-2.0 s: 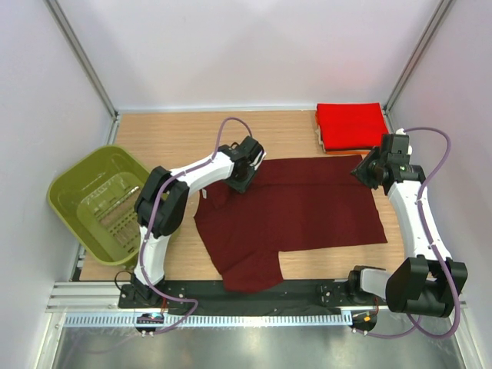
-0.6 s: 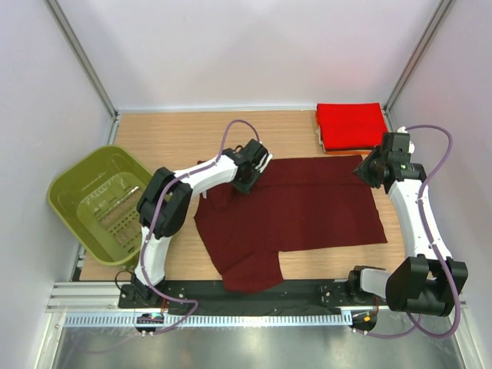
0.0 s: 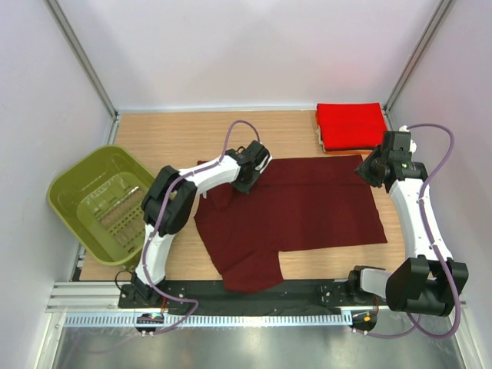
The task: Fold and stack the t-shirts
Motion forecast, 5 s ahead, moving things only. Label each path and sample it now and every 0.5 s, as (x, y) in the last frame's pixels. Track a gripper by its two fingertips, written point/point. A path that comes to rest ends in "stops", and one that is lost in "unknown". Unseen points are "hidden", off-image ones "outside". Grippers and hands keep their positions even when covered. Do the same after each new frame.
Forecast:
robot's left gripper: (241, 190)/(241, 190) (244, 184)/(244, 184) (253, 200)/(253, 200) (252, 194)/(259, 198) (217, 166)/(226, 167) (202, 167)/(210, 168) (202, 163)/(211, 162) (204, 174)/(215, 173) (209, 183)/(221, 183) (234, 262)/(240, 268) (261, 299)/(265, 308)
robot's right gripper: (357, 172)/(362, 176) (357, 172)/(362, 176) (357, 170)/(362, 175) (354, 169)/(360, 174) (349, 170)/(355, 175) (363, 176)/(366, 180) (367, 178)/(370, 183) (303, 163)/(313, 170) (267, 211)/(278, 213) (297, 220)/(308, 226) (328, 190)/(336, 200)

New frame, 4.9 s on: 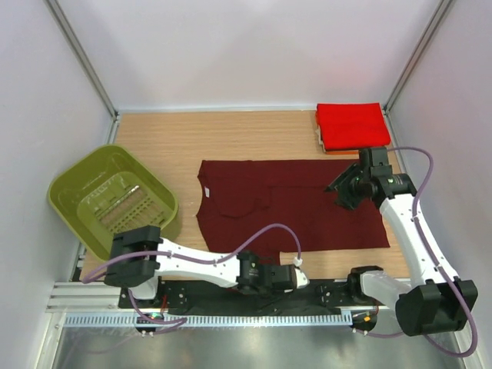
maroon t-shirt: (281, 214) (281, 214) (281, 214) (281, 214) (284, 210) (288, 201) (288, 198) stops
robot's left gripper: (261, 297)/(265, 306) (263, 290)/(267, 299) (262, 287)/(265, 295) (260, 280)/(260, 280) (257, 251)/(257, 251) (245, 203)/(245, 203) (244, 184)/(244, 184) (245, 183)/(245, 183) (245, 184)/(245, 184) (243, 185)/(243, 185) (239, 181)/(239, 181)
robot's right gripper: (325, 190)/(334, 201) (331, 189)/(339, 200) (331, 191)/(340, 201) (333, 190)/(342, 201) (336, 190)/(344, 201) (338, 191)/(347, 201) (365, 209)/(372, 220) (370, 239)/(373, 250) (369, 246)/(370, 257) (379, 251)/(379, 251) (392, 219)/(392, 219)

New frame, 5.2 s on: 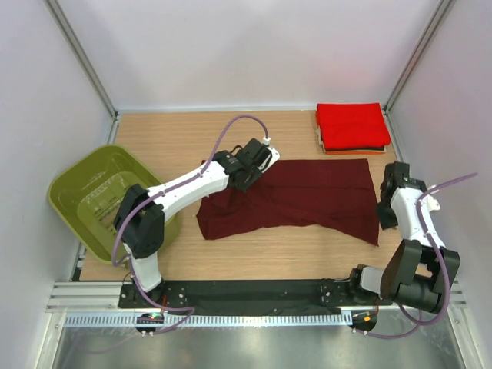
robot's left gripper: (240, 181)/(240, 181) (238, 185)/(238, 185) (237, 185)/(237, 185) (237, 186)/(237, 186) (237, 187)/(237, 187) (234, 184)/(234, 184) (231, 179)/(231, 179) (233, 178)/(233, 178) (234, 174)/(234, 174) (233, 168)/(236, 170) (223, 166)/(230, 170)
robot's right gripper: (383, 222)/(385, 229) (371, 236)/(374, 247) (372, 238)/(375, 248) (372, 245)/(375, 256) (376, 247)/(376, 247) (386, 234)/(386, 234) (383, 203)/(383, 203) (376, 197)/(376, 197) (374, 188)/(375, 189) (377, 188)/(380, 190) (366, 204)/(370, 207)

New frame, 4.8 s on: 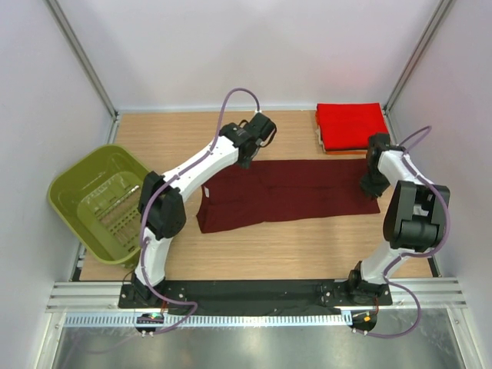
robot's left gripper: (232, 158)/(238, 162) (207, 176)/(215, 177) (212, 165)/(219, 166) (209, 168)/(215, 168) (207, 172)/(213, 172) (207, 182)/(212, 182) (209, 183)/(213, 183) (212, 181)/(212, 181) (212, 178)/(212, 178) (210, 175)/(214, 175) (207, 181)/(212, 181)
robot's right gripper: (368, 197)/(373, 200) (369, 213)/(372, 216) (329, 175)/(335, 179) (264, 170)/(269, 172) (257, 175)/(262, 176) (255, 175)/(260, 176) (255, 176)/(260, 176) (256, 176)/(259, 176) stops

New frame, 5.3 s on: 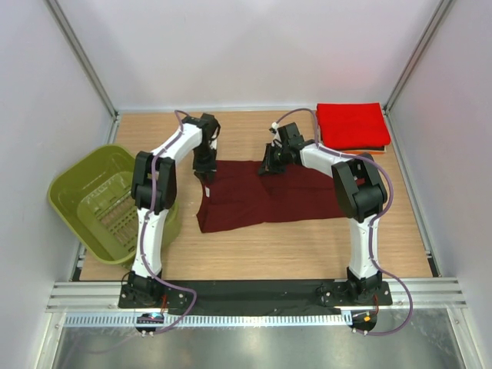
robot's left gripper: (206, 184)/(211, 184) (212, 184)/(212, 184) (214, 171)/(214, 171) (218, 161)/(218, 161) (222, 153)/(222, 153) (231, 149)/(231, 149) (239, 147)/(239, 147) (248, 150)/(248, 150) (251, 154)/(251, 154) (251, 160)/(251, 160) (241, 151)/(241, 151)
robot's right gripper: (258, 174)/(258, 174) (259, 175)/(259, 175) (260, 173)/(260, 173) (264, 164)/(264, 164) (268, 166)/(268, 166) (273, 170)/(273, 170) (277, 167)/(277, 167) (283, 178)/(283, 178) (284, 177)/(284, 177) (283, 176)/(283, 176) (285, 168)/(285, 168)

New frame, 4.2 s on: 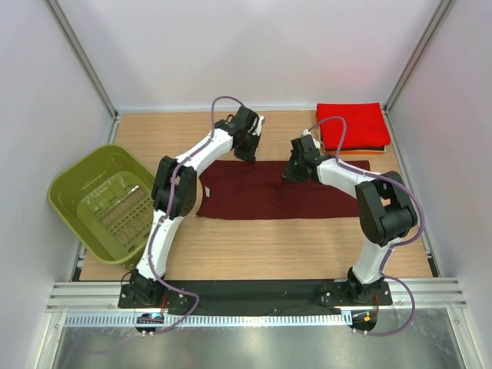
robot's left gripper: (253, 162)/(253, 162) (246, 153)/(246, 153) (238, 151)/(238, 151) (233, 159)/(233, 159) (225, 167)/(226, 167) (222, 158)/(227, 158) (230, 173)/(233, 174) (221, 158)/(227, 158) (220, 206)/(222, 206) (209, 220)/(210, 220) (211, 208)/(213, 208)
robot's right gripper: (284, 178)/(284, 178) (283, 170)/(283, 170) (282, 167)/(282, 167) (283, 170)/(283, 170) (275, 178)/(276, 178) (271, 179)/(274, 178) (270, 190)/(271, 190) (271, 180)/(273, 180) (283, 208)/(285, 208) (288, 203)/(289, 203) (291, 199)/(293, 199)

